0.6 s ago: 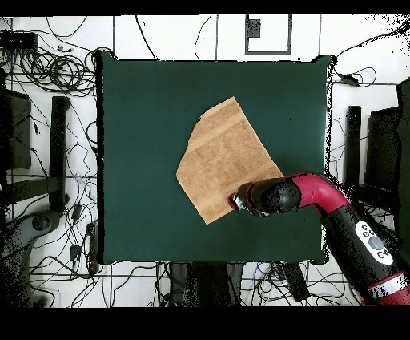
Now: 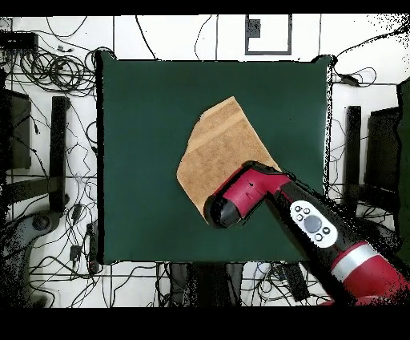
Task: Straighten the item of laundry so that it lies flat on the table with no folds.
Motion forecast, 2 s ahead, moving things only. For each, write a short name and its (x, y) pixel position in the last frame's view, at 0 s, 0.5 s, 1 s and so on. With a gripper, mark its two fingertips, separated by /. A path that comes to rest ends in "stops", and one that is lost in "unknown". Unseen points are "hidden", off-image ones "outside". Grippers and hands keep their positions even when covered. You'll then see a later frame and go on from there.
tan towel: (226, 162) (231, 158) (246, 158) (255, 158) (255, 158)
gripper: (233, 193)/(233, 193) (251, 187)/(251, 187) (276, 180)/(276, 180) (291, 173)/(291, 173) (299, 174)/(299, 174)

